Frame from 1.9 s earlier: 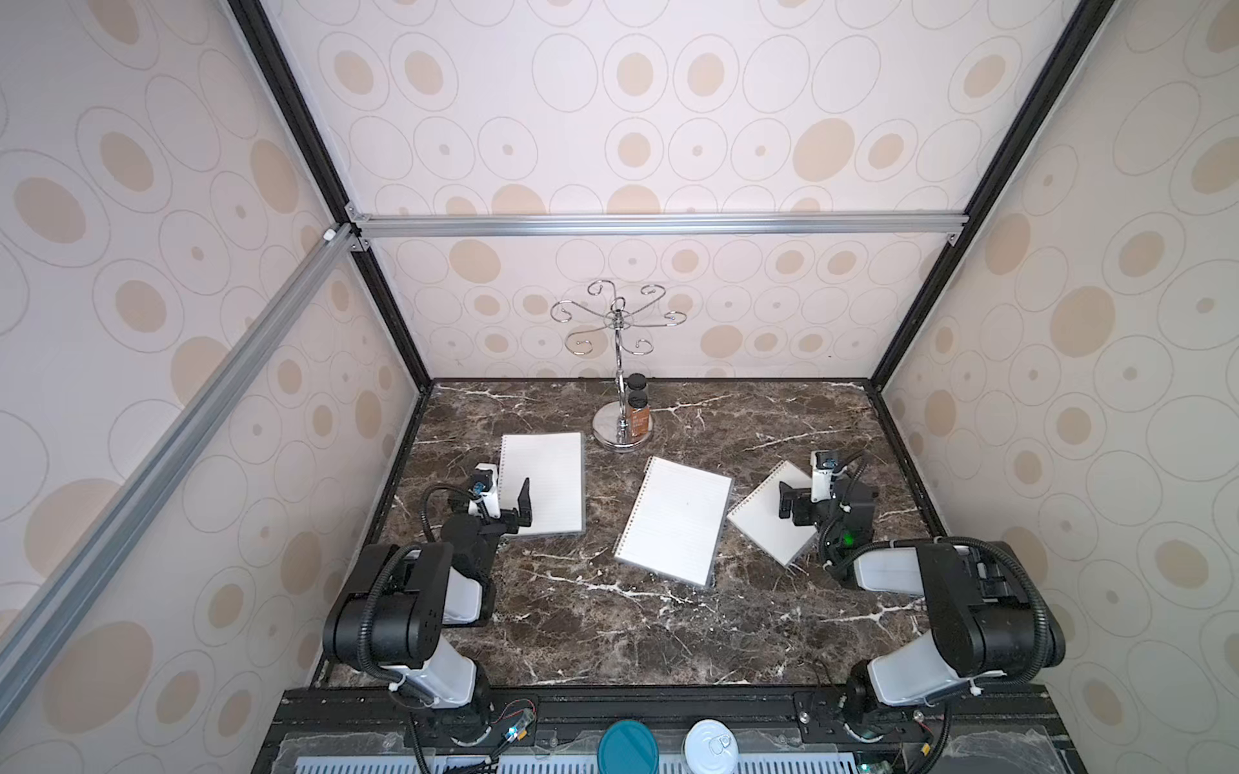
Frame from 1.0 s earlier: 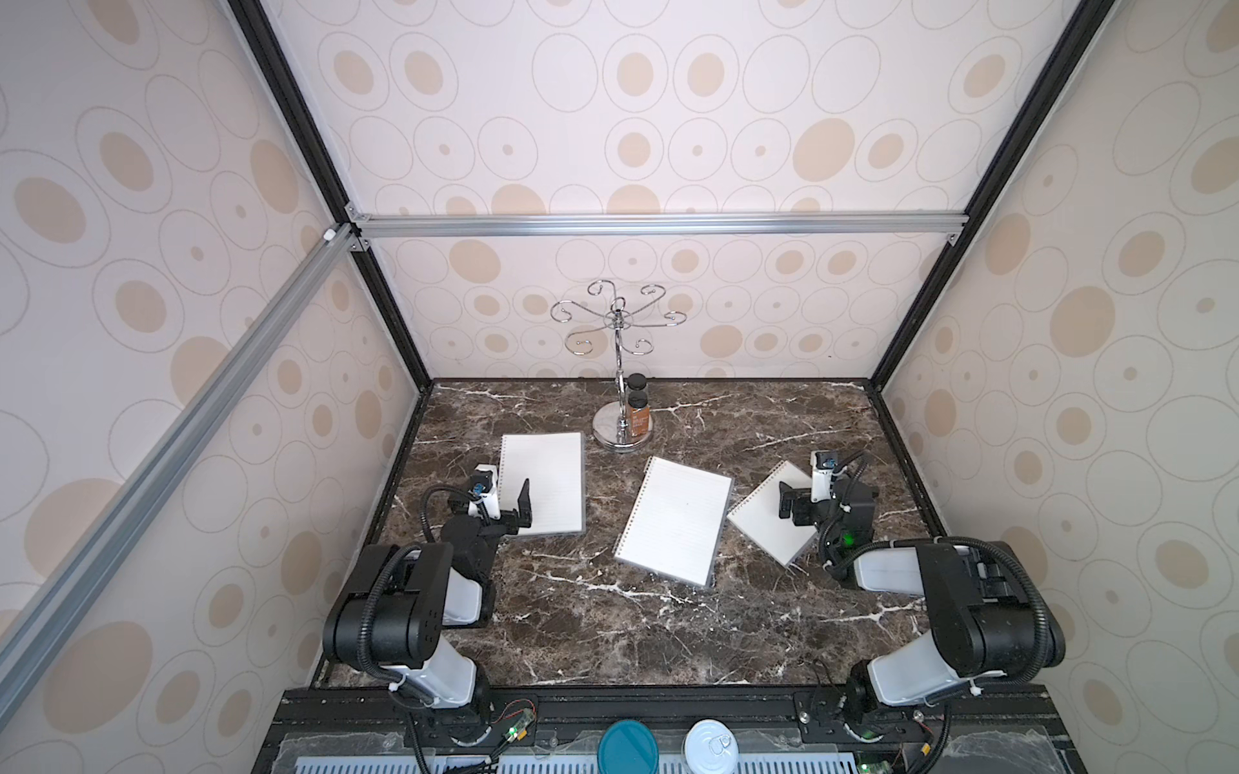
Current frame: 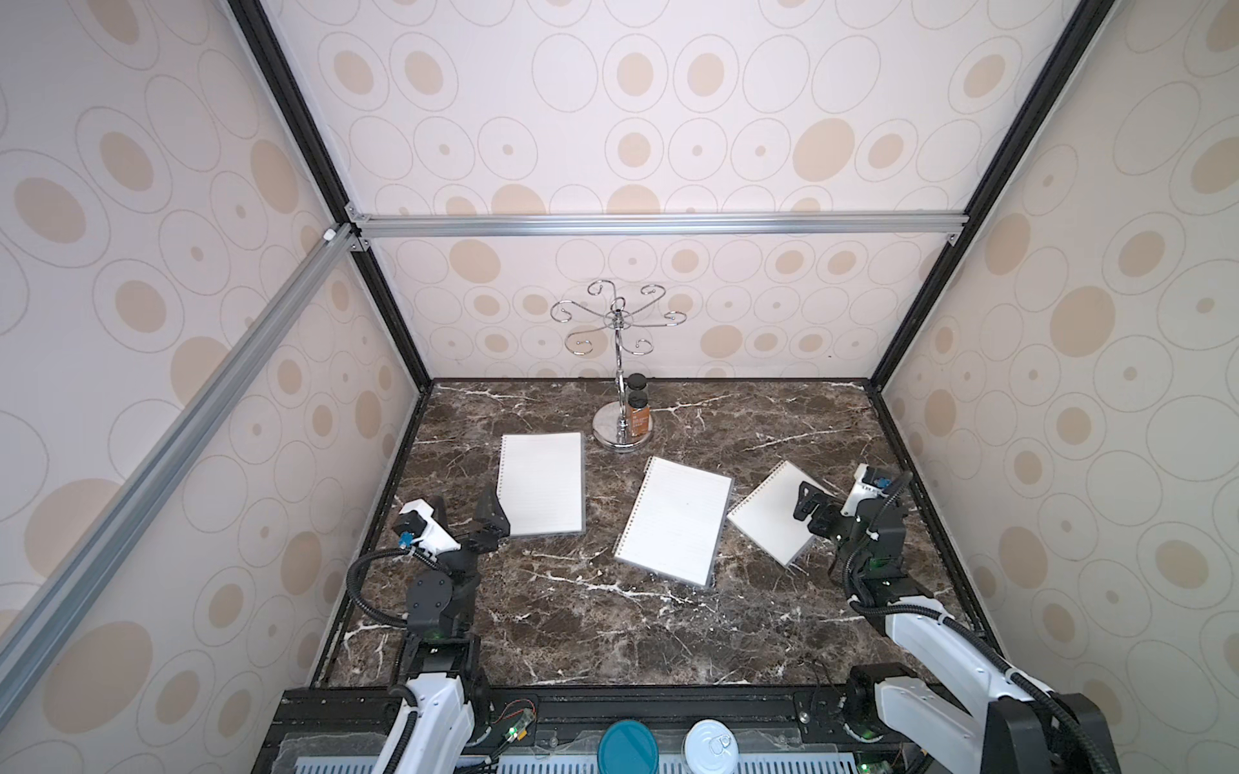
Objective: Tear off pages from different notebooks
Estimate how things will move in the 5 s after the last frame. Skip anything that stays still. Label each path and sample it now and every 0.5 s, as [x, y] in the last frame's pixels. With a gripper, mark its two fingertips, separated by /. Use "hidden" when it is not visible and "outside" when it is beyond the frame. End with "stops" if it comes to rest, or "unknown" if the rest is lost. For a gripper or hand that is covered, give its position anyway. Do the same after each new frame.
large spiral notebook with translucent cover: [542, 484] [542, 484] [542, 484] [542, 484] [541, 484] [538, 485] [534, 486] [534, 486] [534, 486] [536, 489] [549, 511]
robot's left gripper: [447, 498]/[489, 484] [484, 498]/[518, 480] [558, 453]/[591, 446] [569, 477]/[593, 477] [570, 477]/[585, 478] [584, 486]/[584, 486] [545, 449]/[580, 445] [454, 468]/[487, 450] [459, 490]/[487, 472] [494, 484]/[514, 470] [507, 510]/[526, 496]
robot's right gripper: [804, 484]/[846, 500] [797, 480]/[832, 498] [794, 482]/[829, 500] [792, 486]/[826, 503] [792, 486]/[826, 503] [792, 486]/[826, 503] [708, 480]/[741, 487] [604, 511]/[629, 514] [563, 511]/[588, 514] [554, 500]/[579, 504] [567, 507]/[592, 511]

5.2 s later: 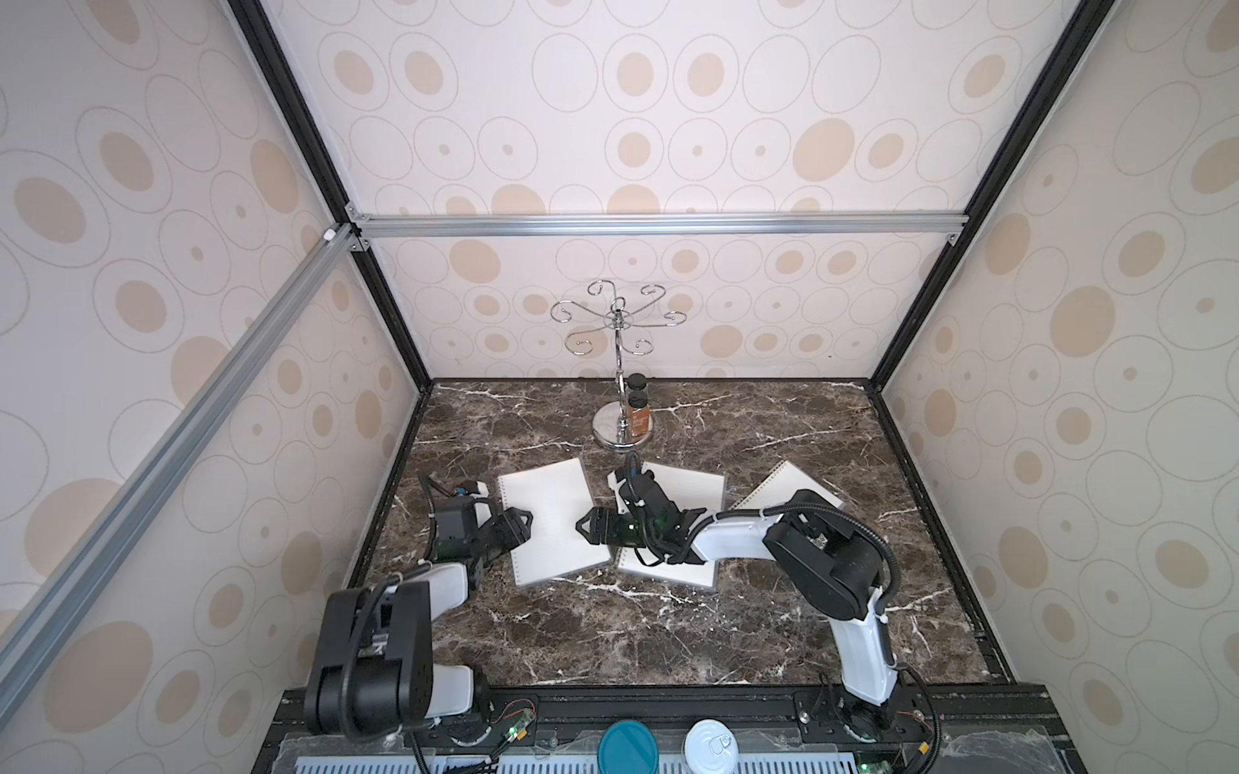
large spiral notebook with translucent cover: [554, 521] [548, 532] [540, 532] [533, 531] [526, 528] [521, 526] [518, 526] [515, 526] [538, 521] stops
robot's left gripper: [513, 529]/[533, 515] [493, 533]/[522, 515] [510, 503]/[542, 490] [521, 479]/[557, 470] [532, 438]/[571, 432] [535, 458]/[573, 459] [533, 482]/[558, 486] [537, 481]/[538, 481] [549, 451]/[549, 451] [542, 457]/[542, 457] [541, 458]/[541, 458]
robot's right gripper: [576, 526]/[601, 529] [574, 547]/[598, 548] [575, 542]/[585, 543] [567, 538]/[578, 539] [557, 527]/[567, 532] [544, 517]/[553, 521] [537, 517]/[547, 520] [539, 526]/[549, 529] [593, 527]/[608, 527] [621, 517]/[641, 516] [601, 527]/[622, 525]

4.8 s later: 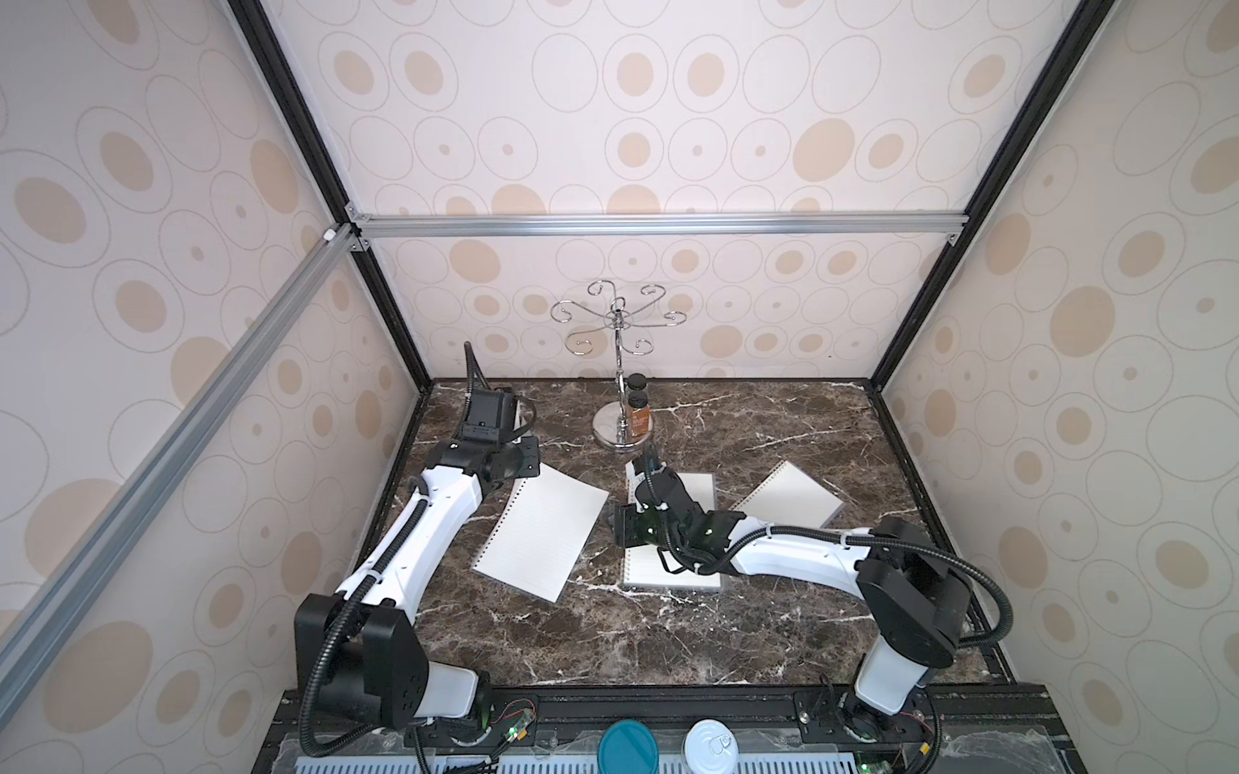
large spiral notebook with translucent cover: [538, 524] [552, 522] [547, 539] [543, 551] [540, 553] [538, 556] [546, 560] [560, 558] [561, 527] [558, 527] [561, 546]
robot's left gripper: [527, 457]/[527, 457] [536, 454]/[536, 454] [485, 475]/[485, 475] [491, 492]/[491, 492] [497, 492]/[497, 492] [499, 493]/[499, 493] [541, 504]/[541, 504] [560, 502]/[560, 502] [538, 447]/[538, 447] [522, 467]/[522, 467] [515, 487]/[515, 487]
robot's right gripper: [604, 516]/[624, 514] [602, 527]/[623, 524] [579, 532]/[601, 527] [562, 531]/[589, 521] [552, 536]/[575, 526] [555, 540]/[561, 537] [586, 552]/[603, 544] [616, 551]/[632, 546] [593, 569]/[609, 566] [591, 570]/[606, 569] [603, 563]/[618, 564]

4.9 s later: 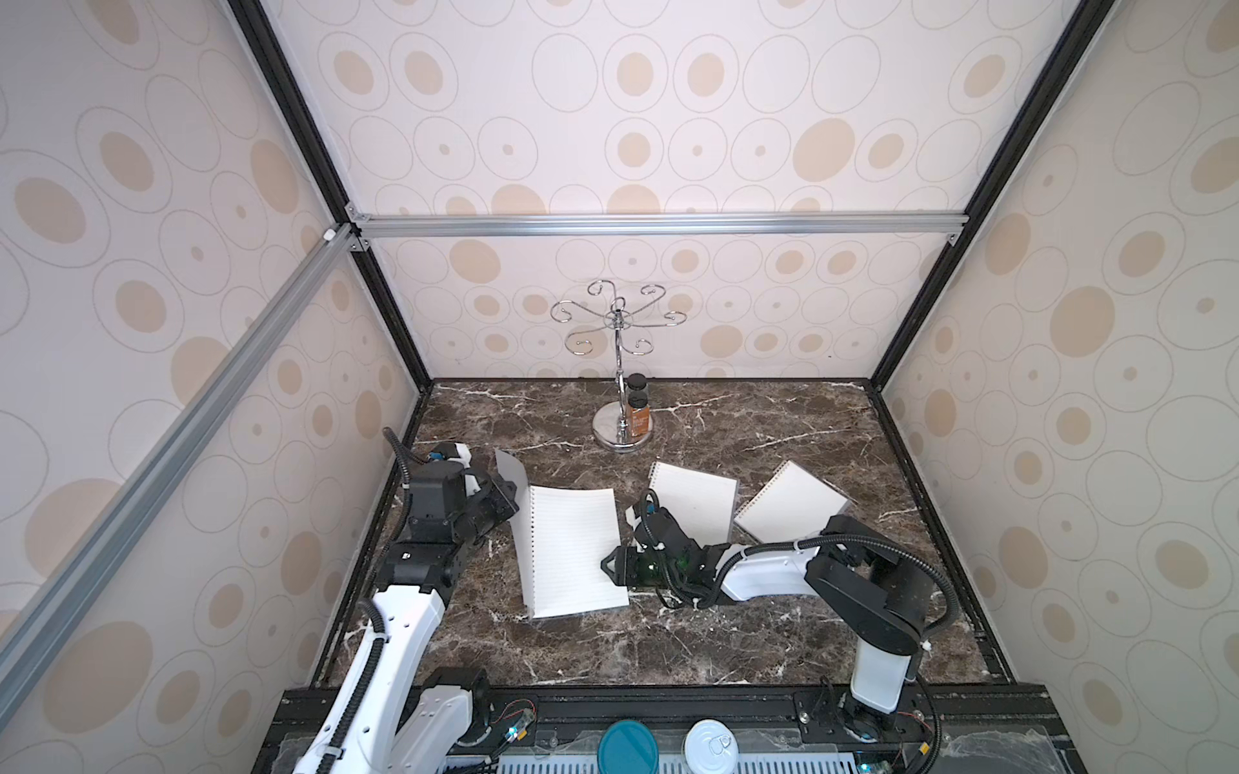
large spiral notebook with translucent cover: [561, 546] [560, 548] [562, 552] [563, 555] [563, 555] [562, 557] [566, 553] [571, 549] [577, 544] [577, 548] [587, 571]
large white spiral notebook: [685, 522] [691, 519] [700, 509] [707, 501] stops
robot's left gripper: [516, 486]/[516, 486] [505, 492]/[505, 492] [520, 494]/[520, 494] [524, 494]/[524, 494] [524, 494]/[524, 494] [525, 495]/[525, 495] [526, 495]/[526, 495] [527, 495]/[527, 495] [561, 474]/[561, 474] [545, 480]/[546, 480] [530, 521]/[530, 521]
robot's right gripper: [602, 564]/[617, 565] [613, 556]/[627, 557] [629, 550]/[644, 551] [610, 559]/[624, 557] [613, 562]/[622, 561] [610, 563]/[619, 562] [608, 561]/[618, 559] [595, 534]/[612, 528] [599, 538]/[627, 512] [602, 544]/[638, 518] [570, 573]/[605, 543]

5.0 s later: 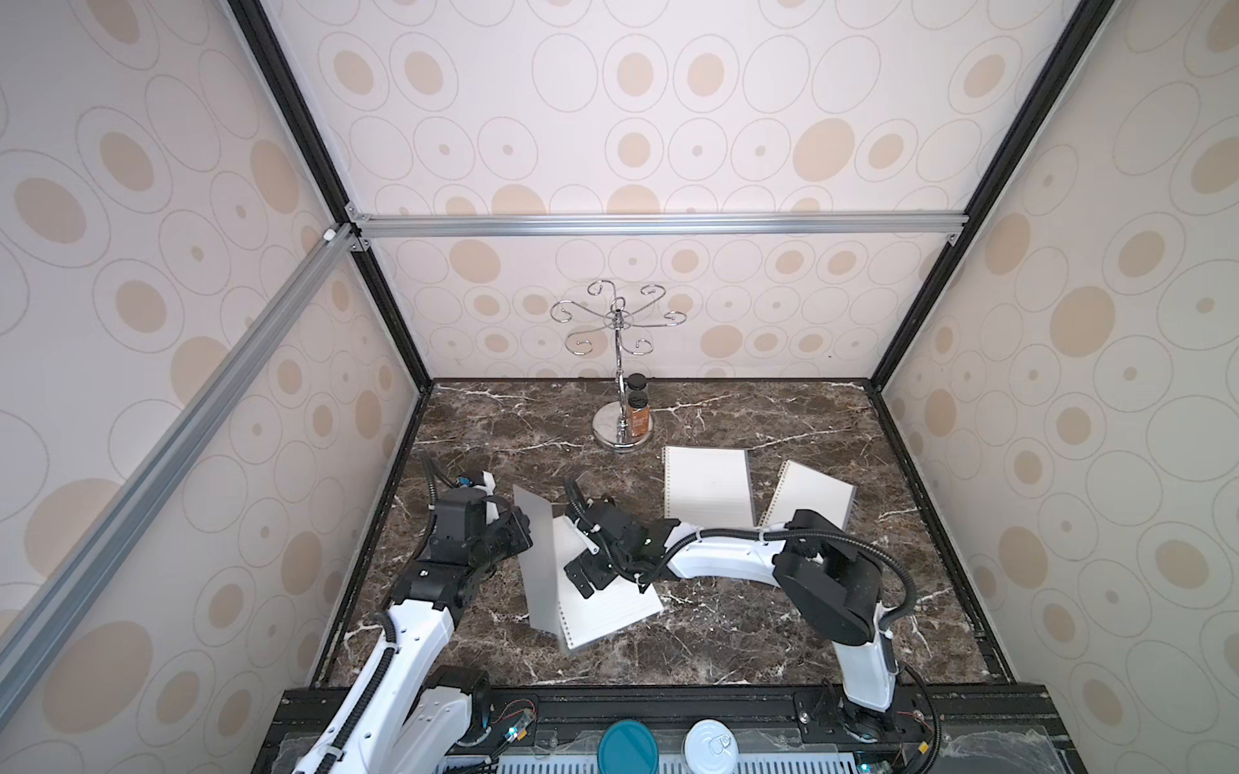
large spiral notebook with translucent cover: [587, 571] [580, 569] [574, 567] [573, 567] [571, 568] [562, 575] [559, 586] [572, 572] [589, 531] [590, 536] [594, 559]
robot's left gripper: [530, 521]/[530, 521] [503, 540]/[503, 540] [498, 531]/[498, 531] [503, 529]/[503, 529] [502, 530]/[502, 530] [505, 530]/[505, 530] [515, 532]/[515, 532] [567, 503]/[567, 503] [576, 453]/[576, 453] [557, 473]/[557, 473] [547, 502]/[548, 502]
robot's right gripper: [570, 573]/[605, 543] [574, 572]/[612, 544] [562, 569]/[585, 554] [560, 572]/[582, 556] [589, 592]/[626, 566] [581, 567]/[590, 562] [591, 581]/[591, 581] [639, 545]/[659, 536] [650, 527]/[674, 523] [622, 536]/[642, 535] [629, 538]/[648, 538]

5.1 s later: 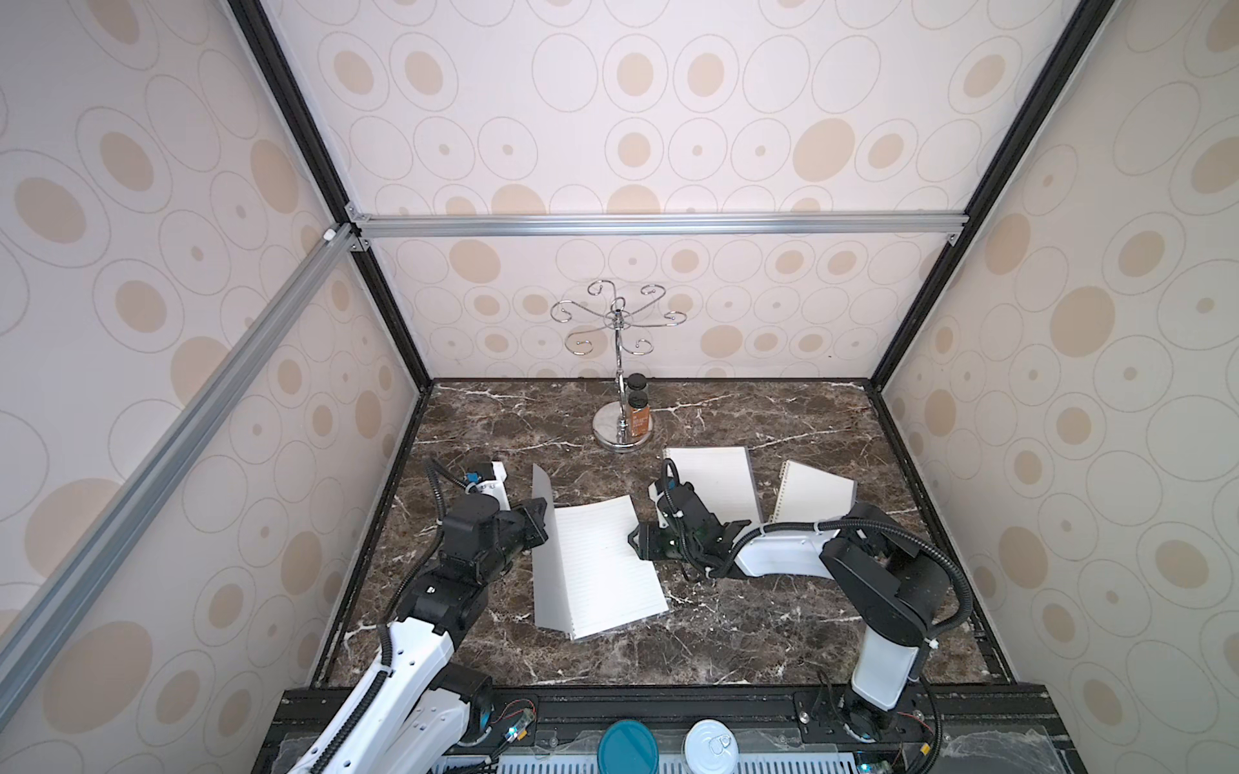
large spiral notebook with translucent cover: [594, 563] [598, 569] [598, 569] [598, 569] [598, 569] [598, 569] [598, 569] [598, 569] [593, 556] [581, 536] [587, 551]
robot's left gripper: [548, 503]/[548, 503] [548, 510]/[548, 510] [548, 510]/[548, 510] [549, 510]/[549, 510] [549, 510]/[549, 510] [549, 511]/[549, 511] [549, 511]/[549, 511] [550, 511]/[550, 511] [548, 510]/[548, 510] [507, 487]/[507, 487] [504, 509]/[504, 509]
robot's right gripper: [629, 538]/[645, 538] [629, 541]/[645, 540] [630, 543]/[647, 542] [629, 544]/[644, 543] [623, 541]/[637, 538] [619, 545]/[632, 543] [620, 539]/[633, 536] [614, 542]/[627, 539] [614, 546]/[614, 546] [632, 521]/[632, 521] [626, 550]/[626, 550]

